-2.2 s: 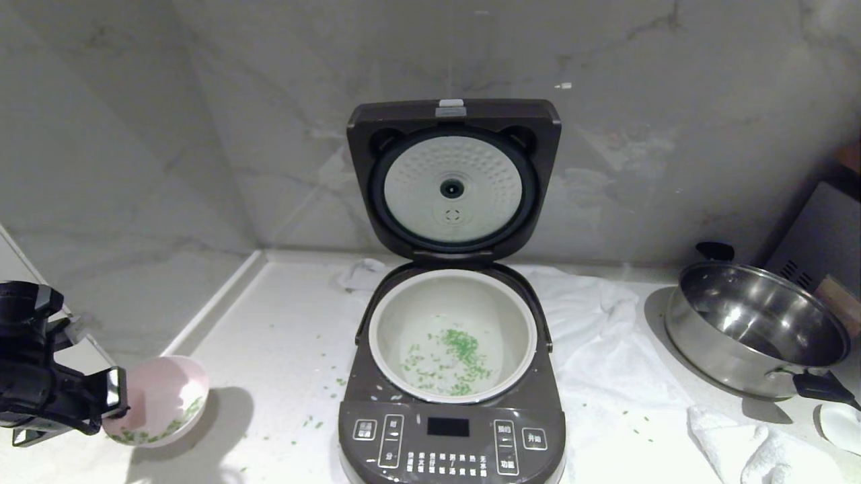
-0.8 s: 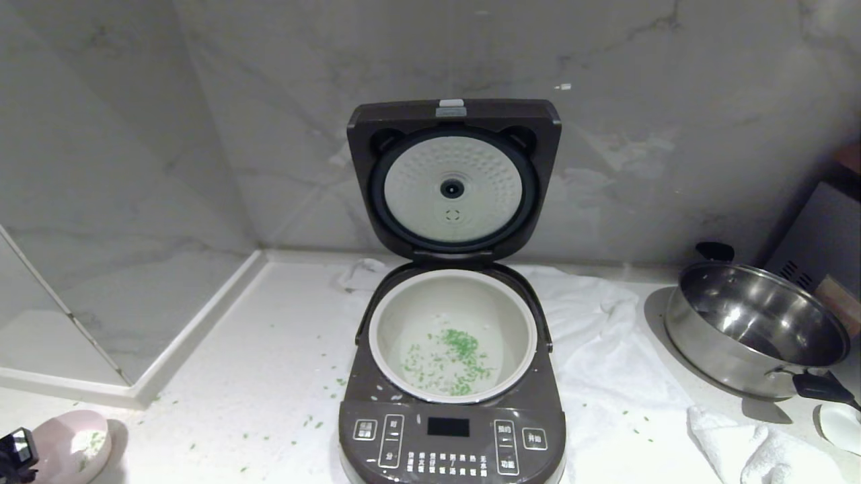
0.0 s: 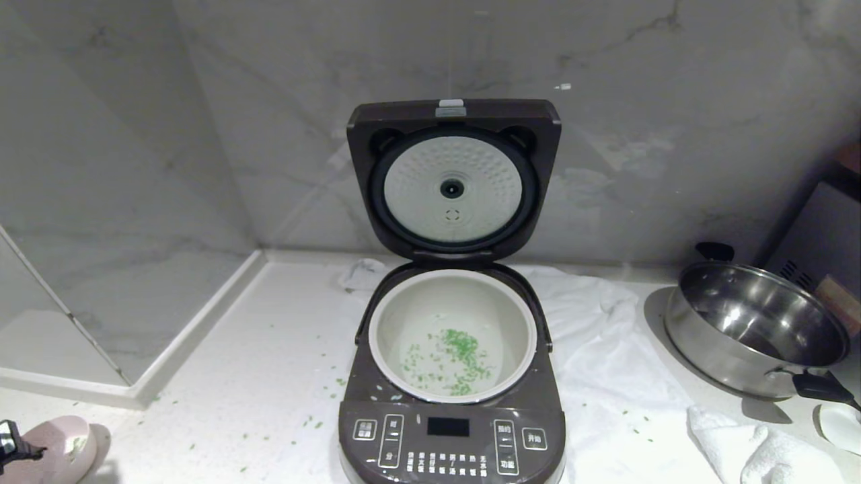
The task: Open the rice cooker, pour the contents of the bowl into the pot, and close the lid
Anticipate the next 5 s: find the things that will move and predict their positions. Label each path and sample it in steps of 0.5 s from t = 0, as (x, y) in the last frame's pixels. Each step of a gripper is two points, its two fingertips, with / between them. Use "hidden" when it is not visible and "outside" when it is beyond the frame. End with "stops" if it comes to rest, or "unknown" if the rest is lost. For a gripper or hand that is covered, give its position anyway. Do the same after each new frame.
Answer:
robot's left gripper: outside/(37, 454) (42, 419)/(106, 383) (138, 373)/(195, 357) (163, 331)/(166, 331) (61, 288)/(64, 288) outside outside outside outside stops

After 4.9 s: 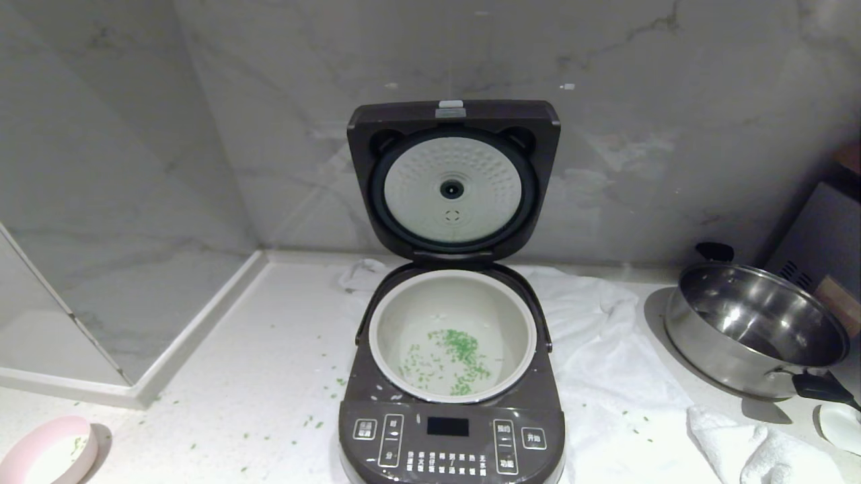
pink bowl: (47, 453) (71, 422) (96, 392) (122, 368) (269, 319) (407, 293) (459, 293) (467, 309) stops
chrome faucet handle: hidden hidden hidden hidden (23, 325) (162, 276) (233, 256) (227, 269) stops
robot's left gripper: outside outside outside outside outside outside outside outside outside (19, 376)/(23, 376) (160, 271)/(162, 270)

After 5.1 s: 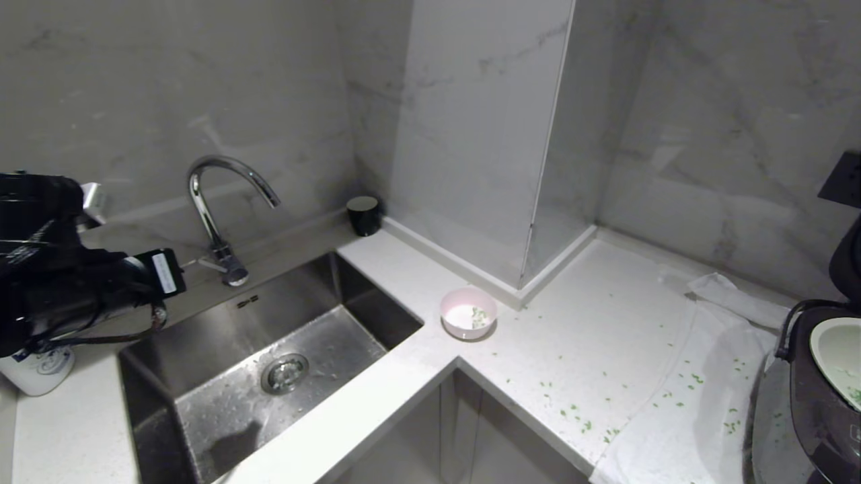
robot's left gripper: (172, 271)/(174, 271) (204, 274)/(207, 273) (181, 273)/(216, 257) (180, 272)/(224, 250) (174, 271)/(218, 247) (192, 260)/(200, 255) (191, 261)/(192, 260) stops

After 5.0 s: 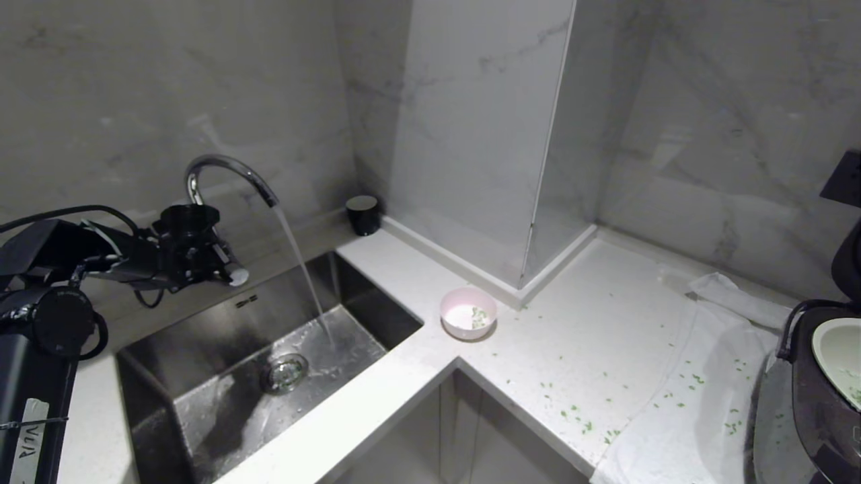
pink bowl: (468, 313) (468, 313) (468, 313) (468, 313) (468, 313) (468, 313) (468, 313) (468, 313) (470, 314) (470, 322) (458, 329)
robot's left gripper: (194, 266)/(196, 265) (185, 270)/(202, 261) (175, 277)/(214, 258) (220, 266)/(271, 245) (306, 263)/(362, 250) (391, 269)/(445, 262) (424, 295)/(476, 293) (423, 315)/(474, 314) (418, 323)/(468, 321) (425, 322)/(452, 320) (434, 318)/(436, 318)

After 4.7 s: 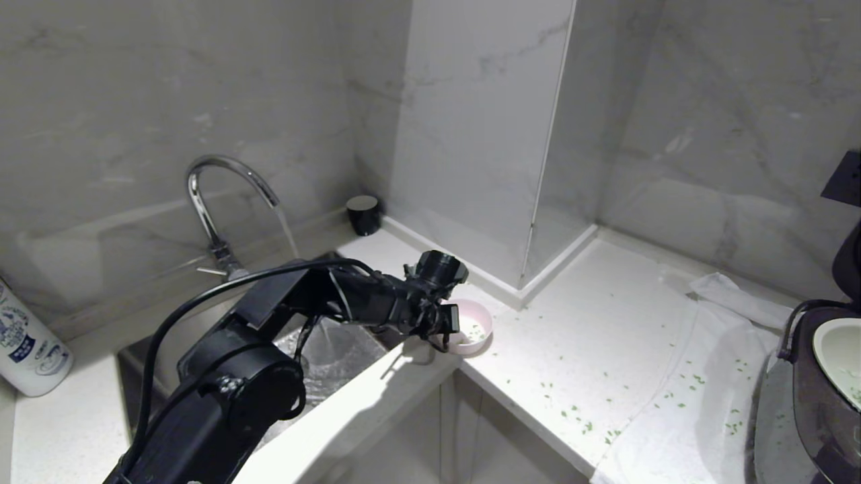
pink bowl: (464, 328) (453, 330) (430, 326) (373, 304) (320, 286) (290, 278) (287, 273) (294, 270) (300, 268) (303, 262) (304, 258)
robot's left gripper: (433, 320)/(440, 319) (429, 319)/(431, 319) (408, 323)/(409, 322) (351, 308)/(353, 308) (289, 283)/(291, 282) (258, 283)/(260, 282) (262, 278)/(263, 277) (270, 275)/(271, 274) (275, 273)/(276, 272) (280, 263)/(281, 262) (280, 263)/(282, 262)

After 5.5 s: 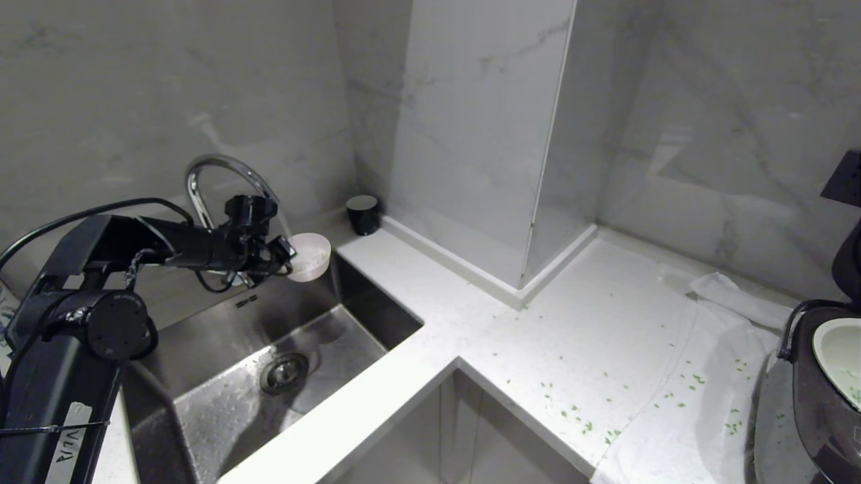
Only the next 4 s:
pink bowl: (304, 257) (305, 265) (305, 273) (323, 294) (362, 294) (397, 300) (431, 309) (453, 317) (461, 323)
robot's left gripper: (280, 262)/(281, 261) (280, 261)/(282, 260) (280, 267)/(281, 266) (297, 300)/(298, 299) (340, 294)/(341, 293) (381, 289)/(383, 288) (411, 298)/(412, 297) (432, 311)/(434, 310) (437, 315)/(439, 315)

